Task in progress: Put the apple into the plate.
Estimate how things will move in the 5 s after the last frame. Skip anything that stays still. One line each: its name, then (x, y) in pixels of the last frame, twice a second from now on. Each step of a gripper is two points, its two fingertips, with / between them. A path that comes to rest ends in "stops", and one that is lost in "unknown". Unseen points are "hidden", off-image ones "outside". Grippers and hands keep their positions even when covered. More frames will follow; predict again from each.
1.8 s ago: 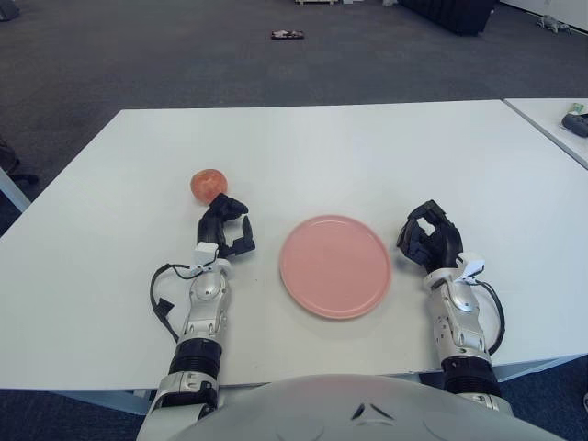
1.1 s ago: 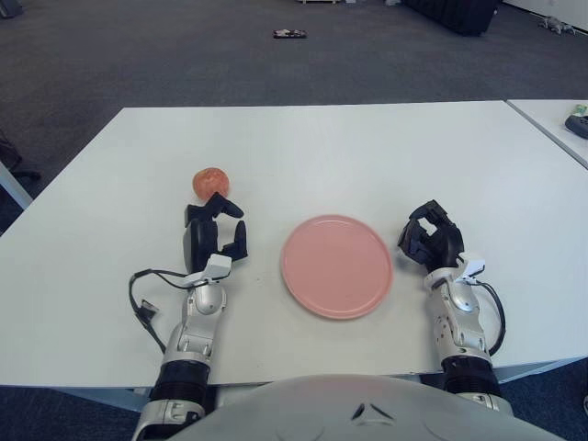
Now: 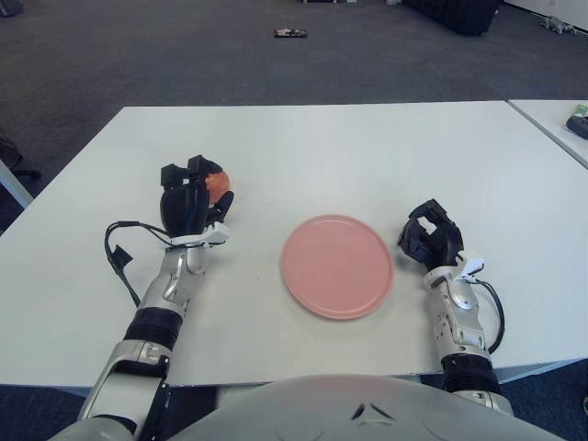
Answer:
left gripper: (231, 193)/(221, 170) (241, 196)/(218, 143) (240, 203)/(215, 148) (238, 207)/(213, 151) (236, 204)/(209, 149) (235, 199)/(208, 147) (234, 196)/(213, 154) (234, 195)/(221, 163) (232, 195)/(224, 169) (226, 195)/(223, 173) (220, 195)/(222, 177)

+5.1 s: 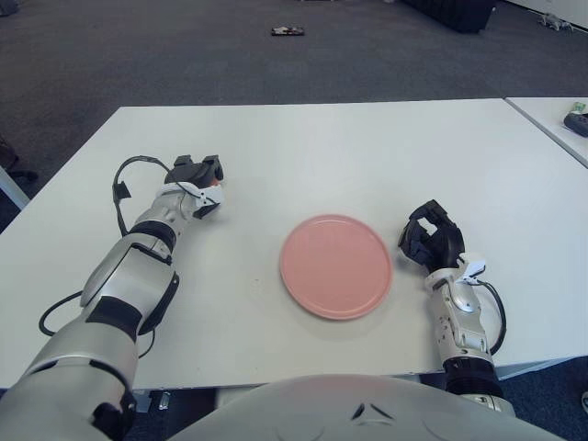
red apple: (205, 184) (201, 185) (198, 187) (194, 188) (208, 188) (220, 187) (234, 184) (255, 182) (277, 186) (301, 219) (321, 248)
left gripper: (219, 195)/(221, 177) (215, 193)/(216, 175) (211, 192)/(211, 174) (208, 190)/(206, 172) (219, 184)/(213, 168) (228, 180)/(221, 165) (242, 179)/(236, 164) (262, 184)/(259, 164) (283, 196)/(285, 172) (305, 235)/(315, 212) (324, 270)/(341, 249)

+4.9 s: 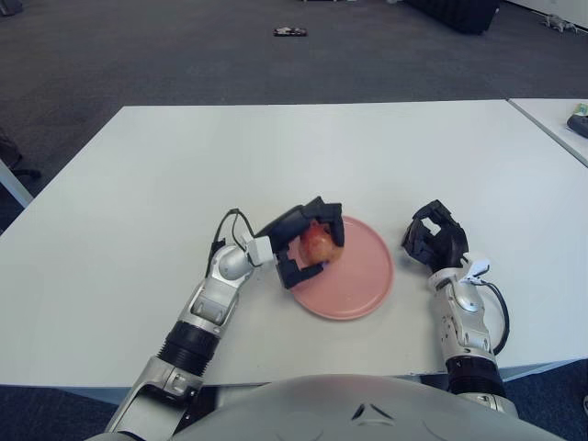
red apple: (321, 244) (323, 262) (327, 271) (330, 274) (332, 272) (335, 270) (339, 267) (339, 268) (344, 250) (346, 243) (346, 243)
pink plate: (336, 266) (336, 266) (336, 266) (336, 266) (336, 266) (336, 266) (336, 267) (337, 265) (337, 256) stops
left gripper: (323, 266)/(340, 244) (324, 285)/(344, 267) (327, 293)/(349, 277) (332, 294)/(353, 279) (334, 294)/(355, 279) (340, 293)/(365, 261) (346, 286)/(376, 231) (341, 263)/(362, 193) (316, 243)/(335, 154) (284, 225)/(289, 141) (265, 211)/(253, 135)

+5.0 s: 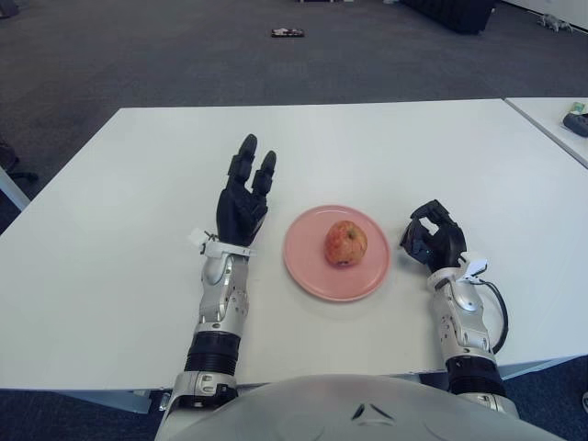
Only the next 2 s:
left gripper: (265, 211)/(253, 135) (236, 202)/(217, 149) (238, 203)/(226, 167) (240, 204)/(234, 185) (241, 204)/(240, 196)

